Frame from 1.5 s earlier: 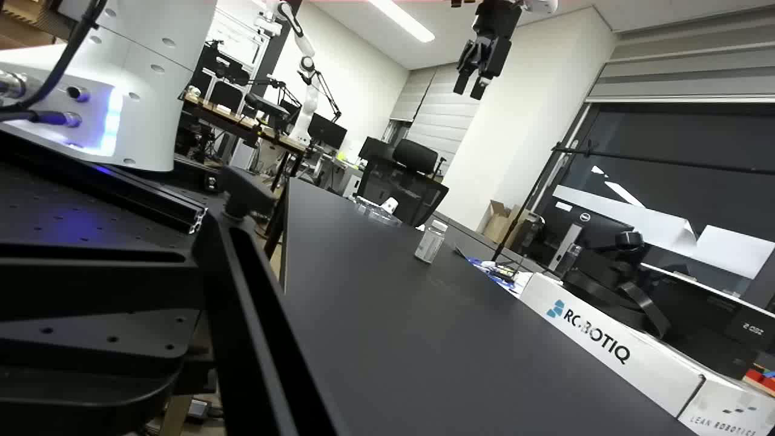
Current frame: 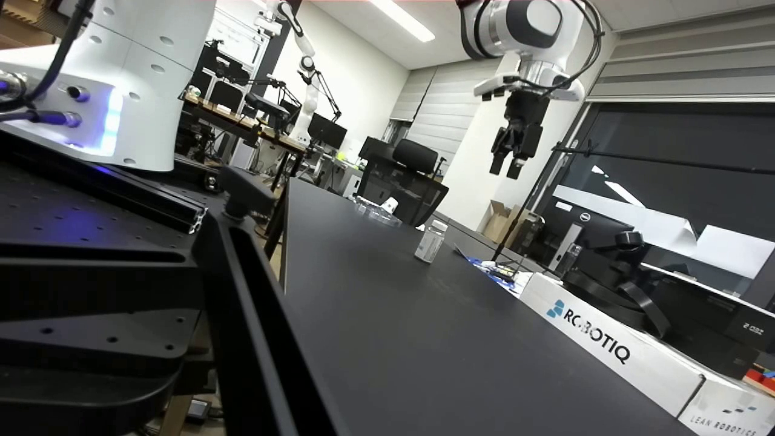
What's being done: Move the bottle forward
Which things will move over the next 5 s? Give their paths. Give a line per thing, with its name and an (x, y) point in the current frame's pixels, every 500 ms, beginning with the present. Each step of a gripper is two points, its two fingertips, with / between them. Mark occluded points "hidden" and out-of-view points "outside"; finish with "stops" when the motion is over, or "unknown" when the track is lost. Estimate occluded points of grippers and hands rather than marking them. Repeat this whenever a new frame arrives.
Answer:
small clear bottle with white cap: (430, 242) (430, 242) (430, 242) (430, 242) (430, 242) (428, 241) (421, 233) (414, 211) (406, 177) (385, 165) (378, 194)
gripper: (512, 179)/(495, 175) (479, 207)/(468, 202) (461, 218)/(453, 213) (452, 223)/(446, 218) (447, 227)/(442, 222) (447, 232)/(443, 228) (432, 228)/(430, 224) (437, 203)/(432, 199) (434, 164)/(427, 160) (404, 155)/(394, 150) (399, 183)/(387, 178)

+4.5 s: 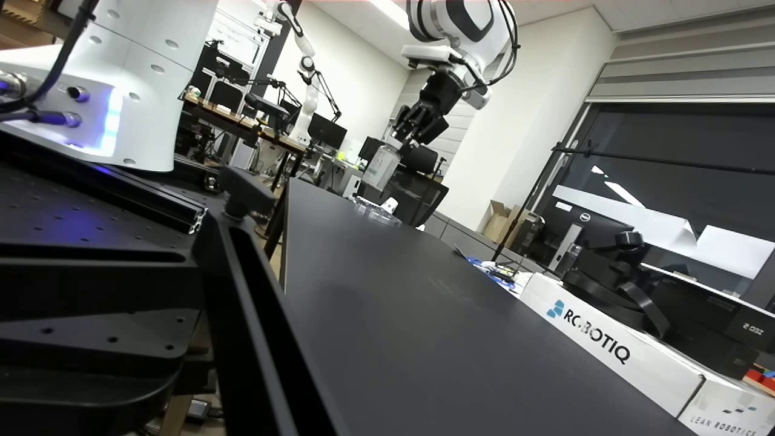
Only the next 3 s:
small clear bottle with white cap: (383, 165) (378, 196) (379, 218) (377, 229) (370, 234) stops
gripper: (403, 156)/(393, 151) (398, 185)/(387, 180) (402, 207)/(391, 201) (398, 215)/(389, 210) (391, 220)/(384, 214) (395, 219)/(384, 211) (420, 180)/(405, 172)

